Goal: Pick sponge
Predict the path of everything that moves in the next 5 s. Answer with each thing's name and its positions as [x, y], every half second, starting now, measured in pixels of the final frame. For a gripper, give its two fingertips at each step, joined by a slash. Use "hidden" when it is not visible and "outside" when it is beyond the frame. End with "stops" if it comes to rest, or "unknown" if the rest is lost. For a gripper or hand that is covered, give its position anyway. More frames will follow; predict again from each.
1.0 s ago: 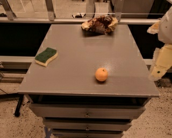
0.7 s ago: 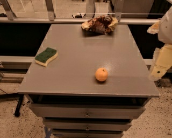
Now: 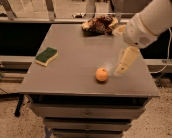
green and yellow sponge: [46, 57] [46, 57] [46, 57] [46, 57] [46, 57] [46, 57] [46, 57] [46, 57] [46, 56] [47, 54] [50, 49]
robot gripper: [117, 74]/[113, 32] [92, 69]/[90, 30] [91, 68]/[88, 29] [76, 65]/[77, 29] [62, 61]/[65, 30] [51, 59]/[57, 31] [49, 61]/[55, 35] [49, 63]/[54, 41] [48, 60]/[51, 48] [50, 58]/[53, 46] [54, 53]/[57, 40]

